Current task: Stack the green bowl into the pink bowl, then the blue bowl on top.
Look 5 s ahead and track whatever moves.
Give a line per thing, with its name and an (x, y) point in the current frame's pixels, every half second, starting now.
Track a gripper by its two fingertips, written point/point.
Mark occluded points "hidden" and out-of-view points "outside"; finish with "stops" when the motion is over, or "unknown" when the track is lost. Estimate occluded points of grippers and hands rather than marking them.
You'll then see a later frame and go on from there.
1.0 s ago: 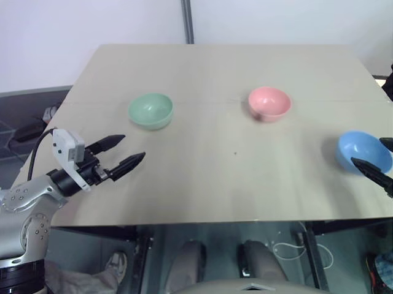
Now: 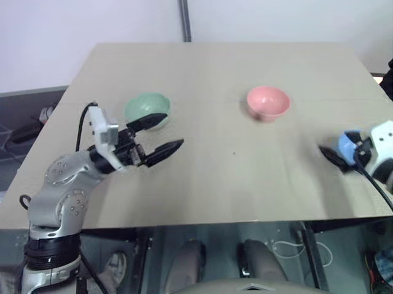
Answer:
pink bowl: (268, 104) (264, 111) (259, 120) (255, 133) (253, 134) (250, 134) (253, 134) (257, 134) (254, 132) (248, 133) (248, 133)
green bowl: (150, 110) (150, 110) (150, 110) (150, 110) (150, 110) (150, 110) (199, 120) (248, 131) (260, 132) (251, 132) (250, 131)
blue bowl: (364, 152) (364, 152) (364, 152) (364, 152) (364, 152) (364, 152) (364, 152) (364, 152) (364, 152) (345, 136) (299, 98)
left gripper: (168, 115)/(184, 140) (161, 116)/(181, 136) (155, 119)/(176, 138) (149, 120)/(171, 138) (135, 105)/(157, 131) (153, 118)/(163, 130) (197, 116)/(199, 136) (242, 115)/(234, 143) (233, 116)/(230, 151) (201, 131)/(206, 164) (193, 129)/(202, 159)
right gripper: (345, 132)/(319, 146) (303, 126)/(285, 139) (275, 137)/(265, 146) (252, 150)/(252, 162) (259, 115)/(250, 140) (286, 126)/(270, 147) (310, 135)/(290, 154) (334, 144)/(309, 160) (351, 154)/(329, 163) (335, 146)/(320, 149) (292, 114)/(275, 119)

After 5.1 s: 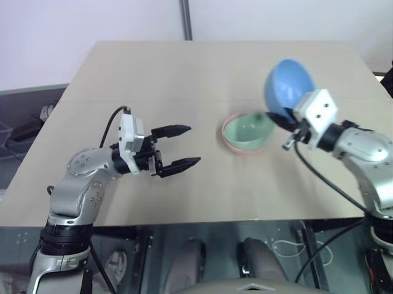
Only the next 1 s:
blue bowl: (289, 90) (250, 119) (251, 126)
left gripper: (191, 128)/(201, 158) (177, 129)/(190, 157) (163, 131)/(182, 153)
right gripper: (284, 108)/(266, 113) (244, 127)/(228, 138) (289, 120)/(269, 145)

